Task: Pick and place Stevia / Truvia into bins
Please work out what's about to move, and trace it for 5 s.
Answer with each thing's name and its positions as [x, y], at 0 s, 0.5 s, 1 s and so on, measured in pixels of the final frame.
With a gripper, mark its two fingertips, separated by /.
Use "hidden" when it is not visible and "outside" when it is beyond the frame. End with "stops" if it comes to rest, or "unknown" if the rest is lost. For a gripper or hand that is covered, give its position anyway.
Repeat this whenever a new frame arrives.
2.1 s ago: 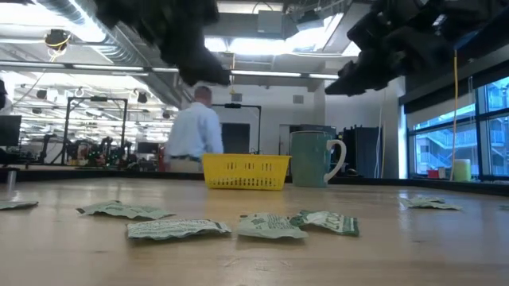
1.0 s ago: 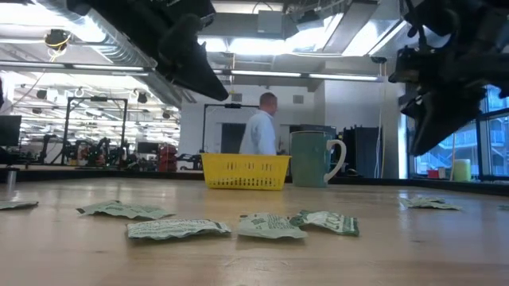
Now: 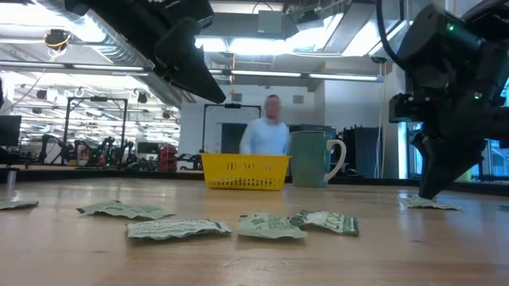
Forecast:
green sweetener packet: [422, 199] [421, 199] [420, 199] [419, 199] [416, 199] [399, 184] [329, 117] [283, 112] [265, 142] hidden hidden
robot's right gripper: [435, 204]/[434, 204] [423, 196]/[423, 196] [396, 168]/[396, 168] [419, 187]/[413, 186] [420, 200]/[415, 198] [415, 199]/[415, 199] [349, 136]/[349, 136] [281, 97]/[281, 97] [271, 147]/[271, 146] [269, 147]/[270, 145] [326, 131]/[320, 132]

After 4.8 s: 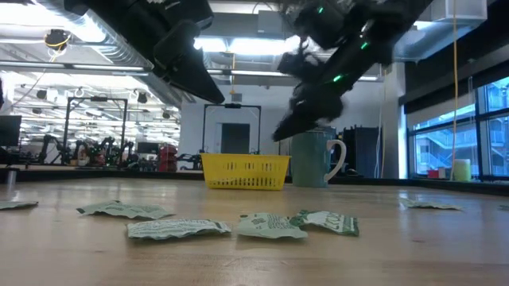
green sweetener packet: [430, 204] [430, 204] [430, 204] [430, 204] [423, 200] [350, 147] [285, 125] hidden hidden hidden hidden
robot's right gripper: [277, 138]/[276, 136] [399, 141]/[386, 143] [406, 171]/[394, 169] [423, 201]/[410, 198] [420, 210]/[416, 208] [354, 152]/[354, 152] [268, 98]/[268, 98] [257, 144]/[258, 144] [259, 144]/[261, 142] [381, 122]/[374, 125] outside

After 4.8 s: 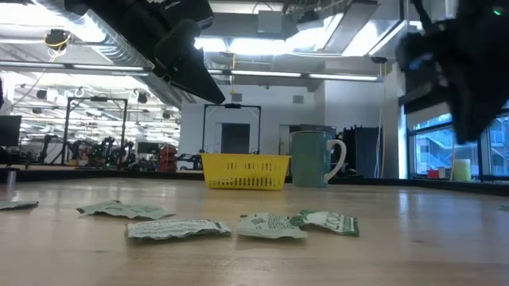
green sweetener packet: [506, 207] hidden hidden [447, 151] [341, 94] [273, 86] [261, 127] [258, 156] hidden hidden hidden
robot's left gripper: [220, 102]/[222, 101] [220, 102]/[222, 101] [220, 101]/[222, 101] [221, 101]/[223, 101] [221, 100]/[224, 100] [222, 99]/[224, 99] [222, 99]/[224, 99] [222, 99]/[224, 99] [222, 100]/[223, 99] [217, 100]/[214, 96] [110, 123]/[101, 117]
robot's right gripper: [475, 139]/[466, 141] outside outside outside [331, 93]/[331, 93] [275, 78]/[275, 78] [263, 143]/[263, 143] [265, 154]/[266, 152] [310, 109]/[308, 108] [352, 75]/[346, 79] [352, 73]/[346, 77]

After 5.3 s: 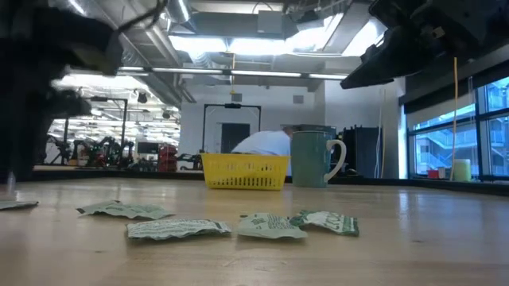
green sweetener packet: [13, 205] [11, 200] [58, 164] [244, 81] [243, 121] [237, 141] hidden hidden hidden hidden hidden
robot's left gripper: [24, 173]/[7, 171] outside [63, 146]/[62, 146] [255, 80]/[255, 80] [245, 115]/[245, 115] [237, 150]/[237, 150] [236, 153]/[237, 153] [234, 108]/[233, 102] [165, 122]/[152, 118] [136, 193]/[121, 195] [111, 226]/[102, 229]
robot's right gripper: [350, 82]/[344, 85] [346, 85]/[341, 88] [347, 86]/[341, 88] [347, 86]/[342, 89] [349, 89]/[343, 91] [348, 93]/[343, 94] [349, 94]/[344, 95] stops

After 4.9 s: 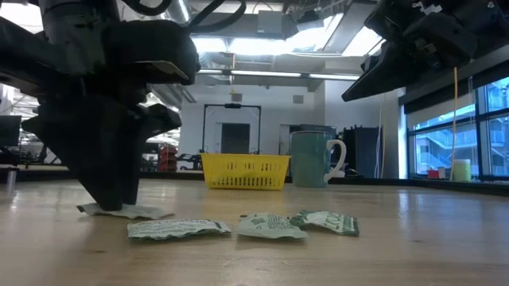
green sweetener packet: [125, 211] [173, 150] [248, 82] [252, 135] hidden hidden hidden hidden hidden hidden hidden
robot's left gripper: [113, 226]/[101, 230] [125, 167]/[124, 167] [270, 61]/[270, 60] [255, 137]/[255, 137] [245, 156]/[246, 156] [259, 107]/[261, 104] [265, 58]/[263, 51] [261, 54]/[259, 47] [260, 55]/[259, 48] [260, 55]/[259, 49] [258, 62]/[257, 56]
robot's right gripper: [350, 96]/[345, 98] [350, 96]/[345, 98] [350, 96]/[345, 98] [350, 96]/[345, 98] [351, 97]/[346, 99] [349, 79]/[342, 83] [347, 110]/[332, 112] [331, 201]/[313, 195] [329, 191]/[311, 187] [333, 212]/[313, 205] [329, 218]/[328, 218]

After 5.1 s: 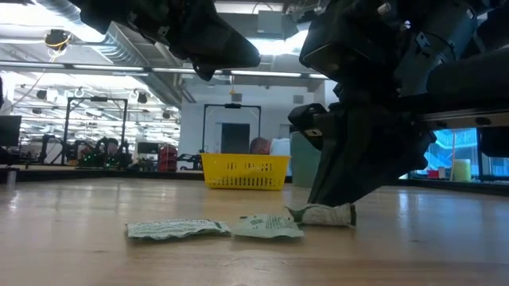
green and white Truvia packet: [323, 215] [301, 155] [269, 128] [258, 143] [257, 152] hidden hidden hidden hidden hidden hidden
green sweetener packet: [178, 229] [178, 229] [178, 229] [178, 229] [178, 229] [178, 229] [178, 229] [178, 229] [177, 228] [171, 225] [167, 223]
robot's left gripper: [258, 62]/[257, 56] [258, 61]/[257, 56] [246, 55]/[243, 47] [242, 45]/[239, 37] [241, 50]/[238, 42] [240, 52]/[237, 44] [225, 64]/[218, 57] [220, 144]/[207, 141] [202, 212]/[183, 215] [194, 234]/[182, 238] [194, 132]/[194, 132]
robot's right gripper: [330, 219]/[329, 218] [318, 158]/[318, 158] [273, 126]/[273, 125] [262, 138]/[262, 138] [264, 152]/[264, 152] [271, 147]/[271, 144] [315, 127]/[311, 125] [330, 123]/[326, 122] stops

